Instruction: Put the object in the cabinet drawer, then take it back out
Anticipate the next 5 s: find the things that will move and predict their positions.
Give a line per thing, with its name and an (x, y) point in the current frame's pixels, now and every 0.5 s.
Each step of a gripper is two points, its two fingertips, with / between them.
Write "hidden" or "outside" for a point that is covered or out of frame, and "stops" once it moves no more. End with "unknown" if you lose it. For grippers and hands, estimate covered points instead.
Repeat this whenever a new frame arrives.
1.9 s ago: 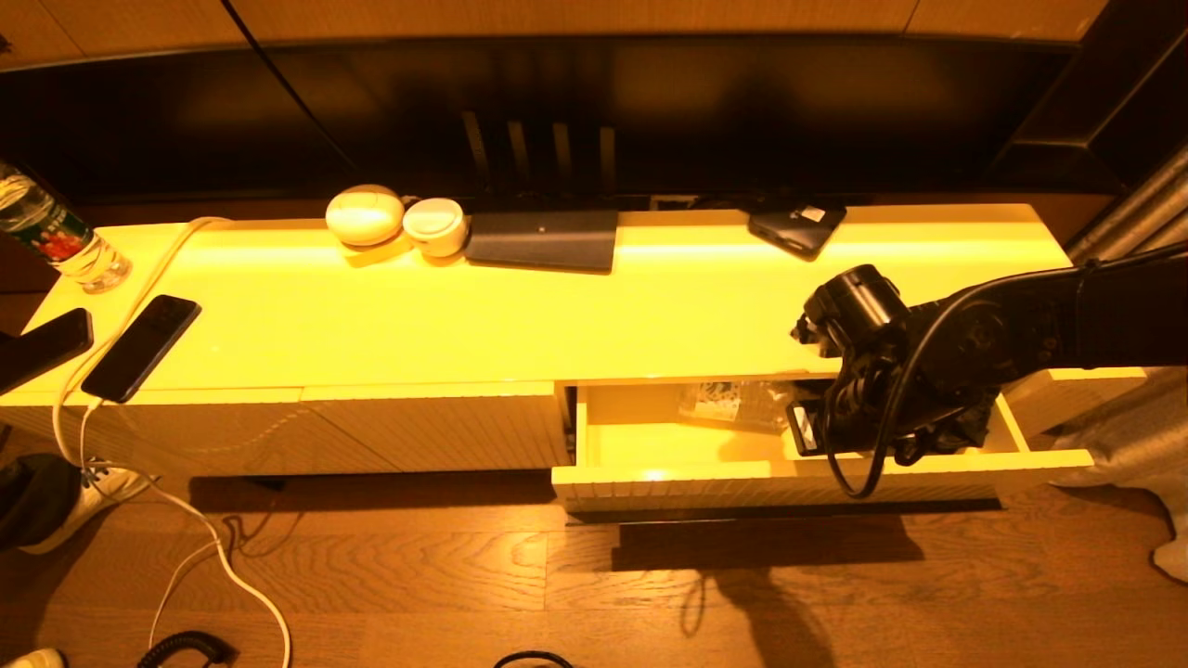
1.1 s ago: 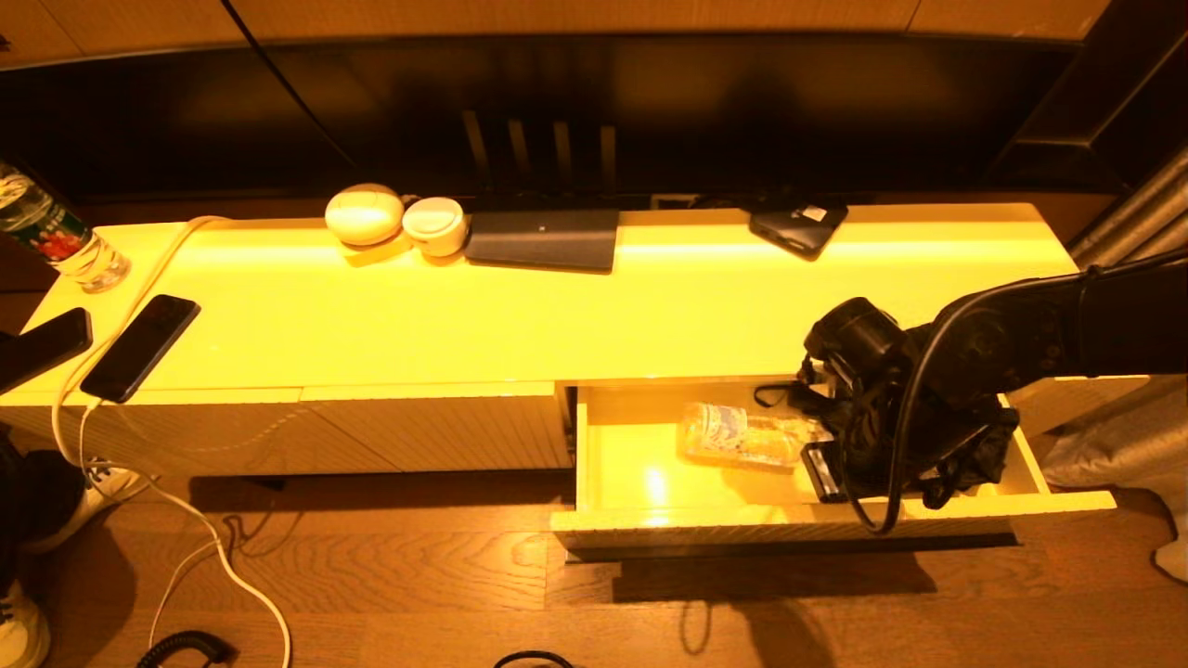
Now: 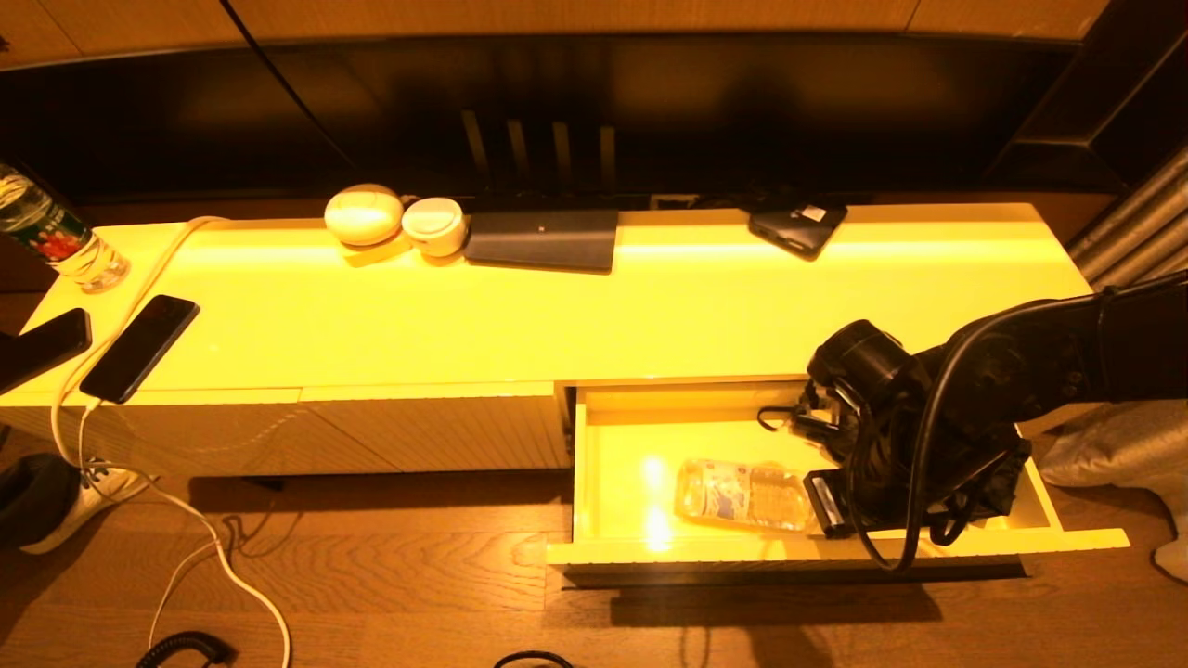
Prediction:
robot's right gripper: (836, 549)/(838, 549) (871, 484)/(873, 483) (978, 450)/(979, 448) (977, 458)/(976, 456) (962, 486)/(942, 443) (972, 508)/(939, 436) (968, 505)/(933, 426) (959, 510)/(923, 429) (952, 523)/(915, 443) (946, 533)/(908, 453) (939, 527)/(910, 465)

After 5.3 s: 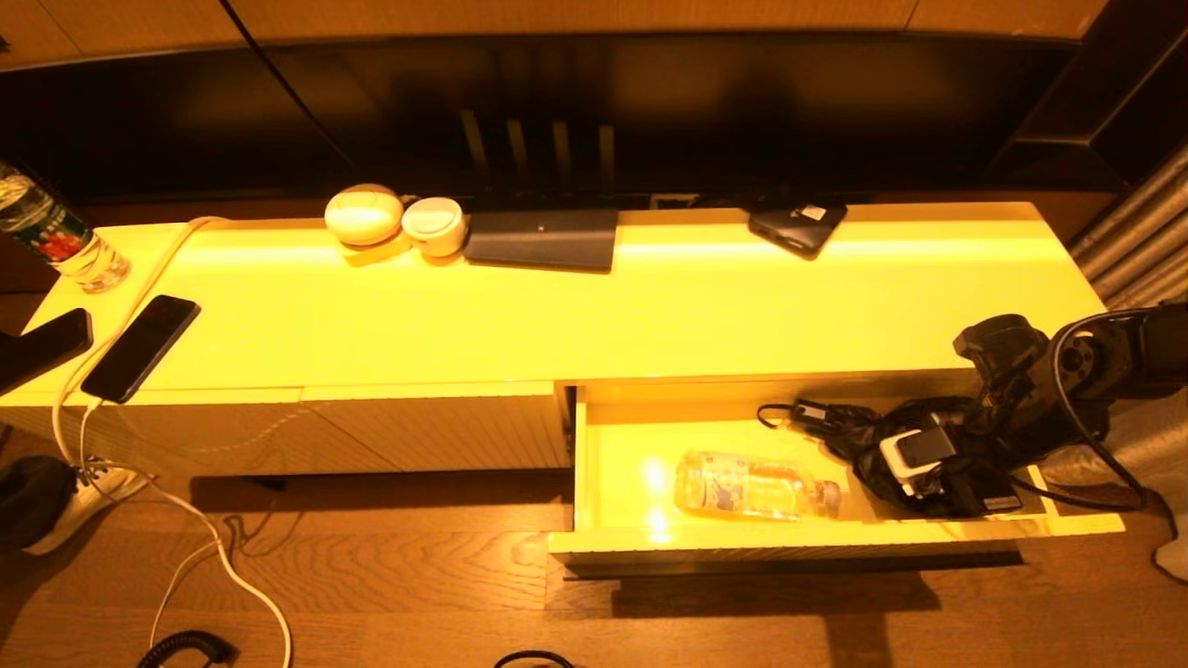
black folding umbrella: (910, 451) (910, 453) (910, 454) (910, 455) (910, 455) (910, 455) (910, 455) (910, 456) (912, 463) (917, 471) (934, 460)
robot's right gripper: (928, 507)/(910, 468) (927, 480)/(927, 478) (947, 445)/(946, 443) (958, 458)/(951, 442) (949, 482)/(925, 423) (938, 485)/(908, 413) (937, 490)/(906, 414) (937, 500)/(904, 423) (935, 503)/(905, 439) (920, 471)/(920, 468) (930, 460)/(929, 459)

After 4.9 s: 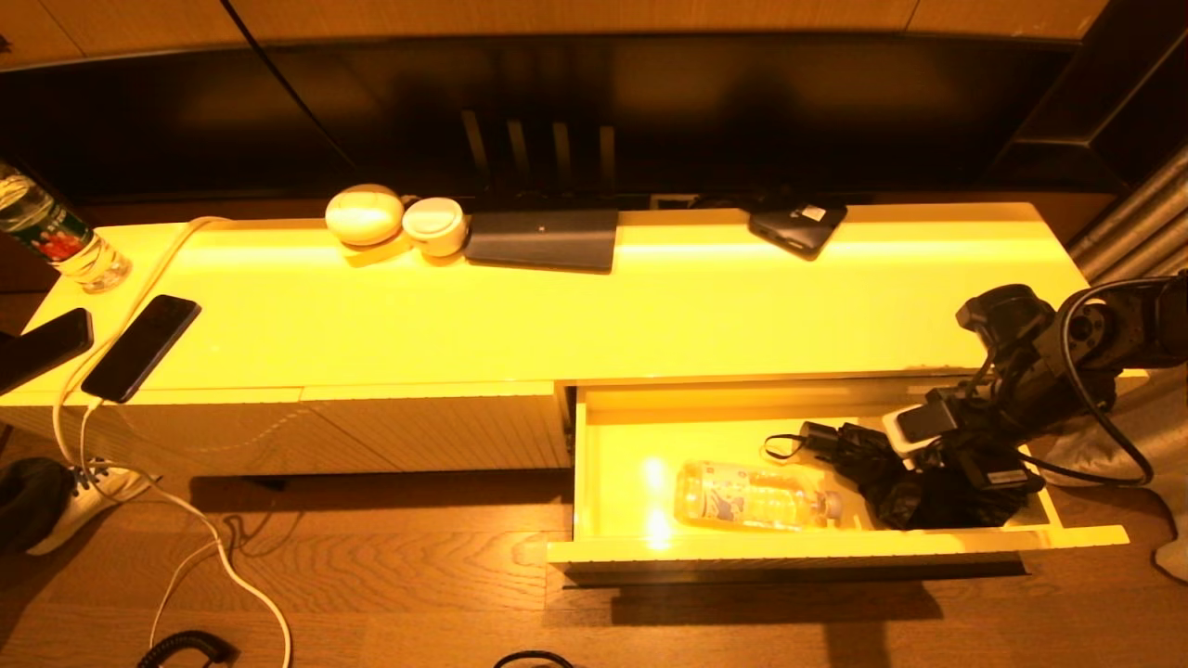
black folding umbrella: (923, 473) (965, 423) (1008, 373) (1023, 325) (1019, 278) (969, 304) (958, 306) (968, 306) (965, 305) (955, 312) (956, 314)
robot's right gripper: (926, 465)/(925, 463) (946, 435)/(945, 433) (1010, 372)/(1009, 370) (1111, 261)/(1111, 259) (1055, 247)/(1055, 245) (973, 282)/(973, 280) (957, 287)/(957, 285) (994, 272)/(994, 270) (1001, 264)/(1001, 262) (976, 292)/(972, 257) (983, 288)/(983, 214)

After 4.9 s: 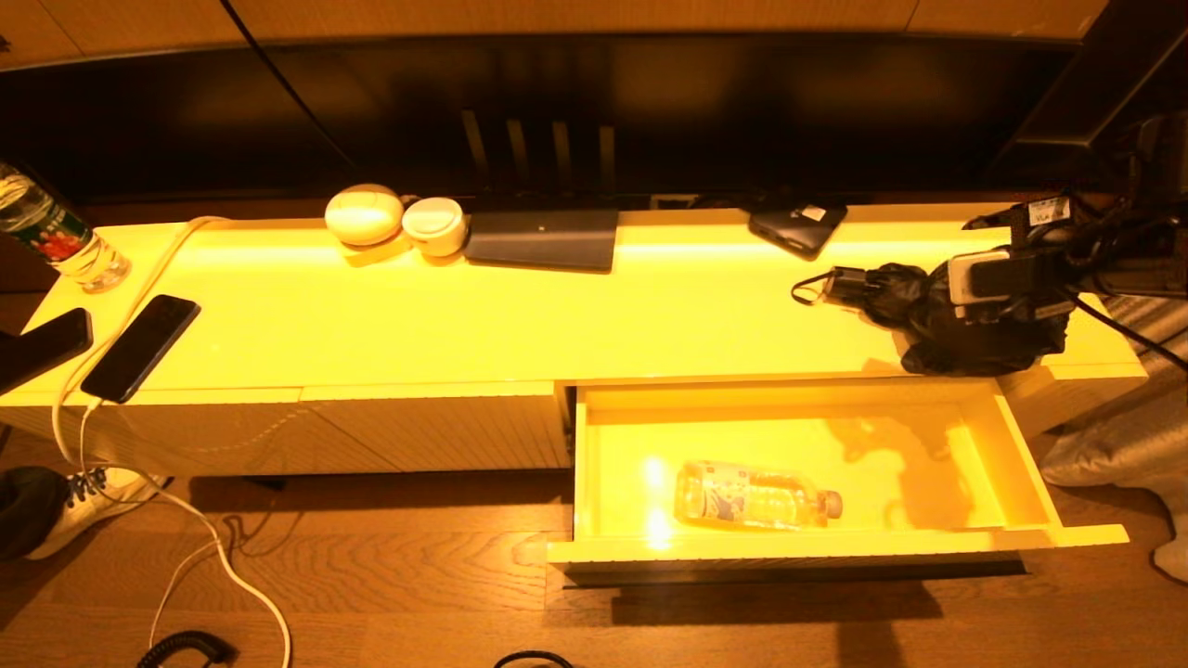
robot's right gripper: (972, 291)/(971, 227) (1001, 313)/(994, 216) (947, 436)/(923, 329) (870, 471)/(853, 382) (841, 494)/(823, 409) (829, 493)/(812, 414) (816, 486)/(807, 411) (806, 486)/(800, 413) (790, 488)/(785, 415) (779, 488)/(774, 415) (763, 482)/(760, 410)

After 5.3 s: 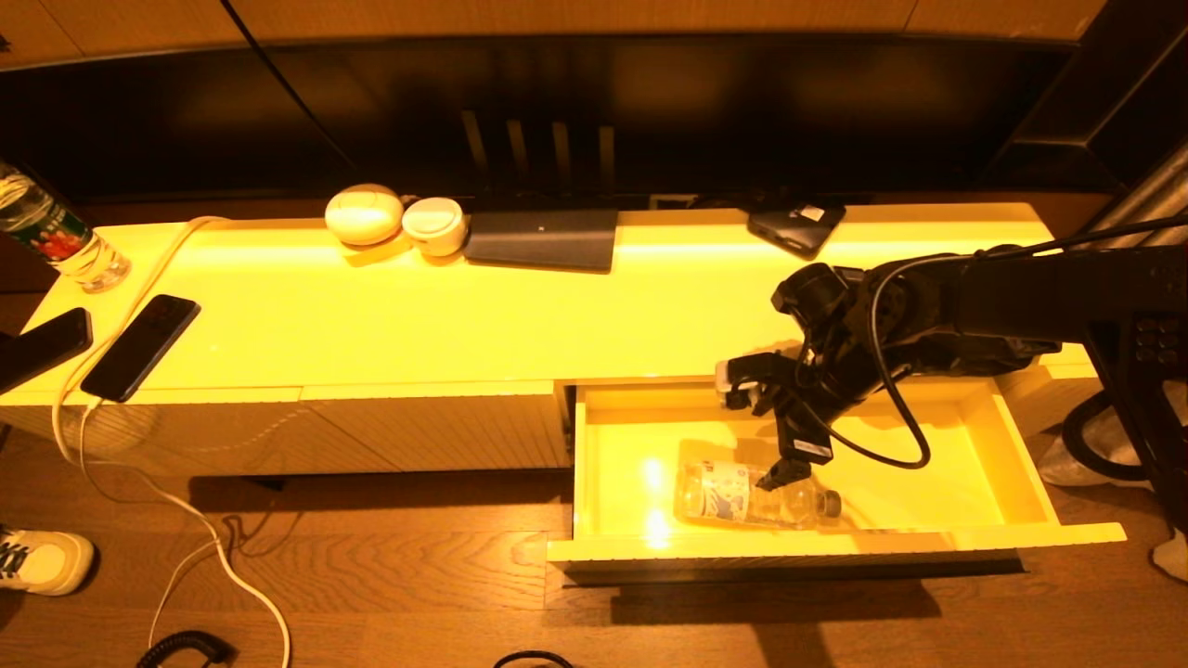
clear plastic bottle with pale label: (755, 495) (755, 495) (755, 495) (755, 495) (755, 495) (755, 495) (755, 495) (755, 495) (755, 495) (757, 488) (765, 468)
robot's right gripper: (758, 481)/(756, 409) (753, 484)/(750, 410) (758, 501)/(752, 426) (752, 504)/(746, 429) (745, 507)/(740, 432) (739, 506)/(734, 432) (738, 510)/(734, 436) (737, 516)/(731, 442) (737, 518)/(732, 445) (736, 502)/(733, 461) (737, 498)/(735, 464)

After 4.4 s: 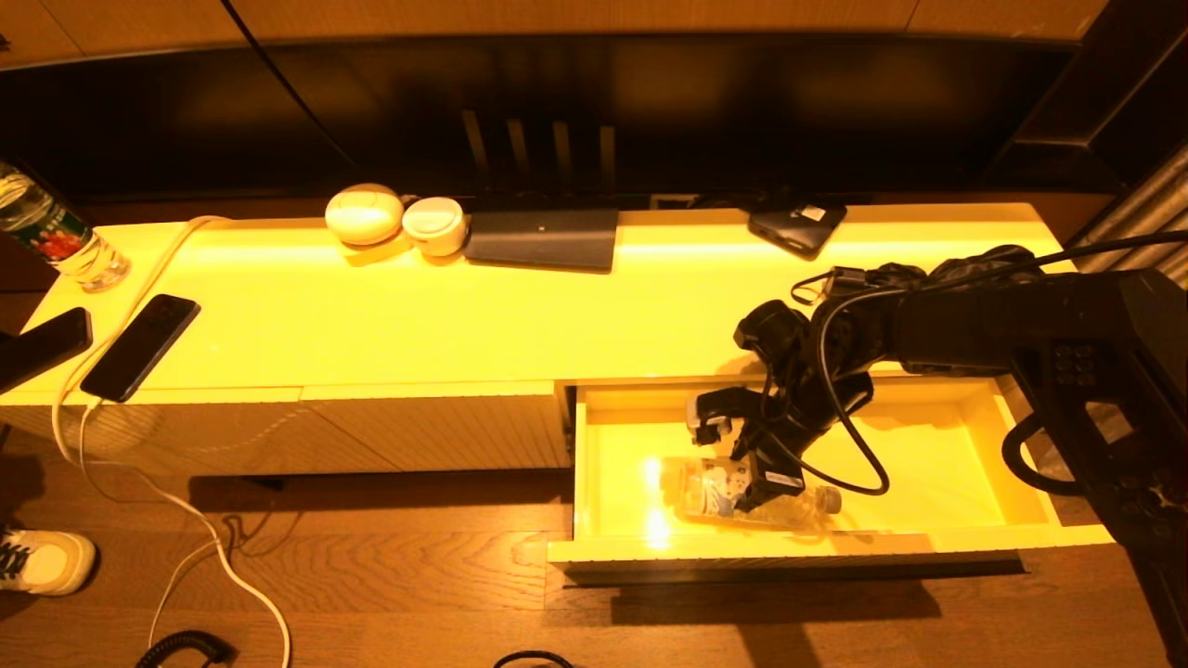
clear plastic bottle with pale label: (755, 492) (763, 472) (771, 453) (785, 419) (842, 364) (887, 348) (898, 323) (892, 268) (882, 227) (871, 199) (855, 210)
robot's right gripper: (736, 506)/(733, 457) (737, 498)/(734, 465) (746, 475)/(744, 440) (767, 435)/(767, 397) (820, 366)/(828, 323) (874, 362)/(876, 315) (893, 365)/(877, 320) (891, 292)/(862, 256) (871, 240)/(836, 212) (867, 235)/(831, 211) (851, 250)/(815, 229)

